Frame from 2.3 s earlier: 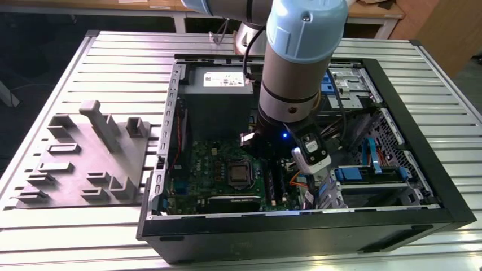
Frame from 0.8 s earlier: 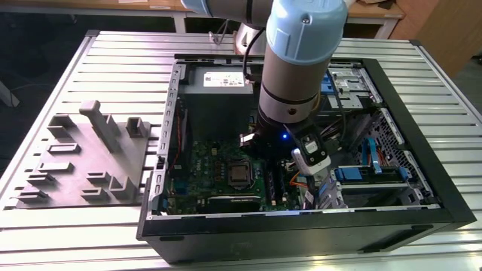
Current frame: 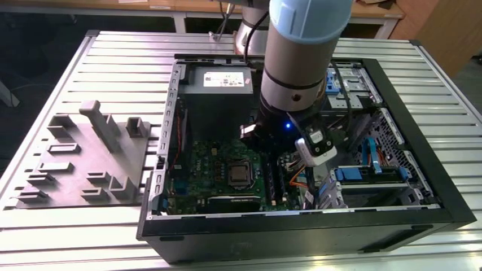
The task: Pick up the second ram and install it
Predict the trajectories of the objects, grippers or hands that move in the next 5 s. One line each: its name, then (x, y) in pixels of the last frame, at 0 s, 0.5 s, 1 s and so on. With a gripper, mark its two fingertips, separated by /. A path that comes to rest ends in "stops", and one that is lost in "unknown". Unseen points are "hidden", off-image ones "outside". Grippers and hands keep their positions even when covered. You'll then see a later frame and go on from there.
gripper: (276, 163)/(272, 163) (276, 161)/(272, 161) (275, 161)/(273, 161) (274, 161)/(274, 161) (274, 161)/(274, 161) (274, 161)/(274, 161) (274, 160)/(274, 160) (273, 156)/(273, 156) (273, 154)/(273, 154) stops

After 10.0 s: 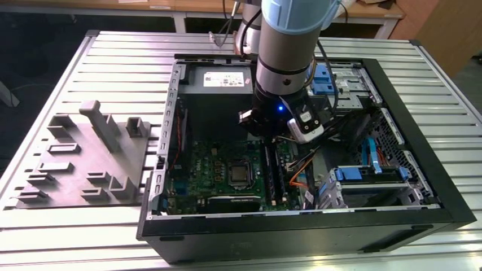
gripper: (269, 147)/(269, 147) (269, 147)/(269, 147) (269, 145)/(269, 145) (270, 142)/(270, 142) (271, 139)/(271, 139) (271, 139)/(271, 139) (271, 142)/(271, 142) (272, 149)/(272, 149) (273, 156)/(273, 156) (274, 162)/(274, 162) (275, 167)/(275, 167)

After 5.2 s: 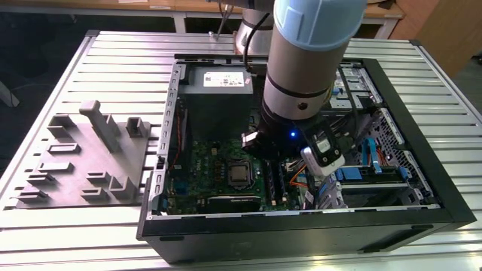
gripper: (276, 169)/(275, 169) (277, 176)/(277, 176) (277, 181)/(277, 181) (277, 183)/(277, 183) (277, 183)/(277, 183) (277, 184)/(277, 184) (276, 186)/(276, 186) stops

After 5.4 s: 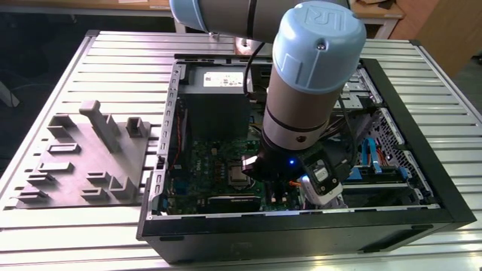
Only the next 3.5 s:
gripper: (275, 189)/(275, 189) (276, 188)/(275, 188) (277, 184)/(277, 184) (277, 183)/(277, 183) (277, 181)/(277, 181) (275, 173)/(275, 173) (274, 167)/(274, 167) (274, 163)/(274, 163)

